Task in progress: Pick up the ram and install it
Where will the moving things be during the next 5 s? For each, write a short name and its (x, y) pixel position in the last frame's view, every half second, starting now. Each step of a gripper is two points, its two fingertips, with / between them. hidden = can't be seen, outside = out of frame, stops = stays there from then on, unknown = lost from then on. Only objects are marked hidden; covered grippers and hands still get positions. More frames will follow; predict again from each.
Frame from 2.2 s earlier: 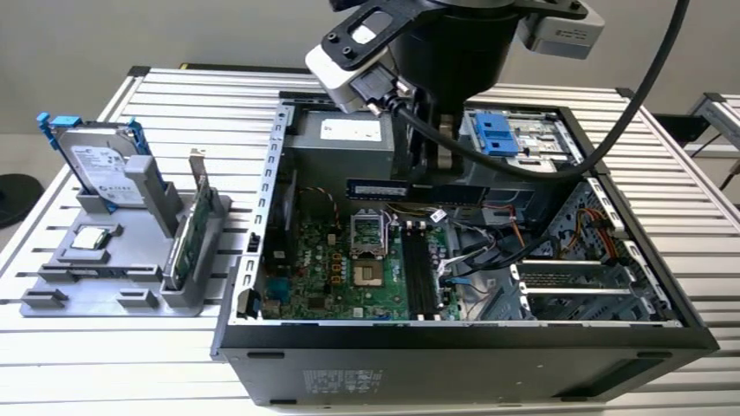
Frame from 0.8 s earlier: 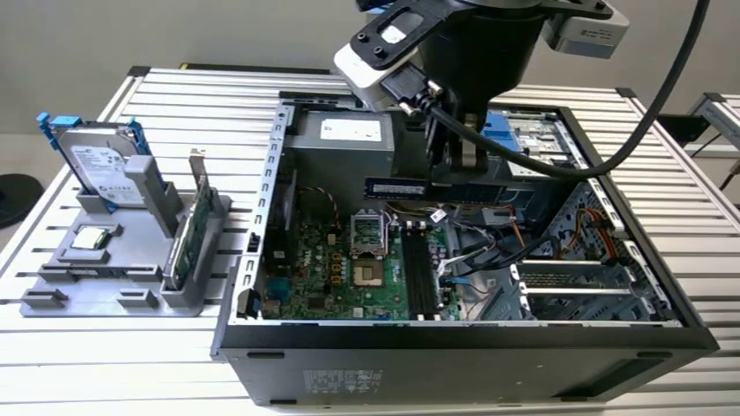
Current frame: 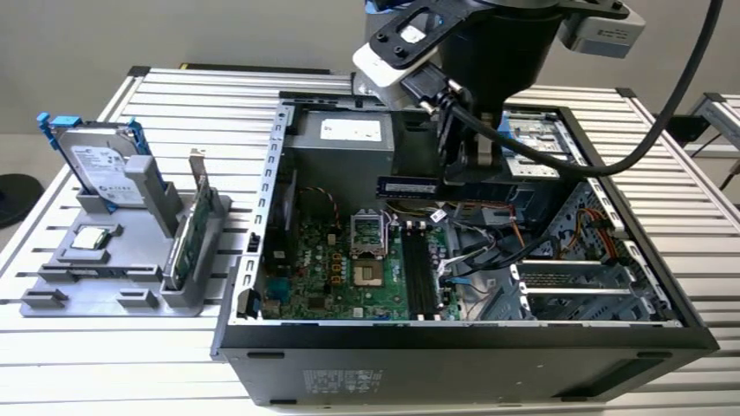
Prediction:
black RAM stick: (445, 190) (450, 187) (454, 185) (458, 184) (458, 183) (459, 182) (457, 177) (454, 169) (452, 160) (450, 154) (449, 150)
gripper: (445, 192)/(445, 192) (451, 191)/(451, 191) (454, 188)/(454, 188) (456, 186)/(456, 186) (456, 186)/(456, 186) (456, 185)/(456, 185) (455, 180)/(455, 180) (452, 171)/(452, 171) (450, 162)/(450, 162) (447, 154)/(447, 154) (445, 147)/(445, 147)

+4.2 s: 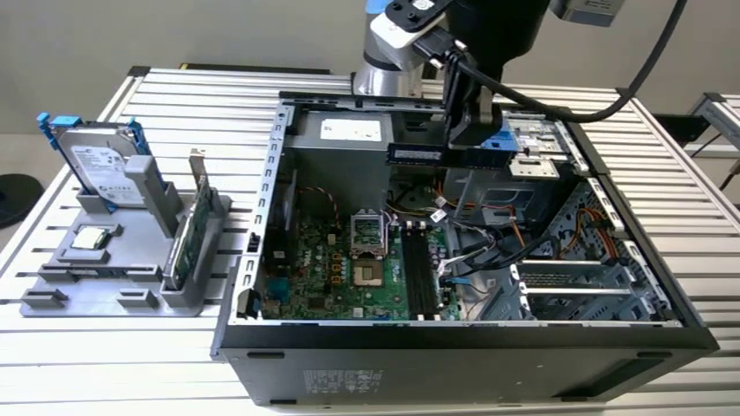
black RAM stick: (451, 156) (450, 152) (448, 148) (447, 144) (446, 141) stops
gripper: (449, 159)/(449, 159) (446, 151)/(446, 151) (445, 146)/(445, 146) (445, 145)/(445, 145) (444, 144)/(444, 144) (444, 143)/(444, 143) stops

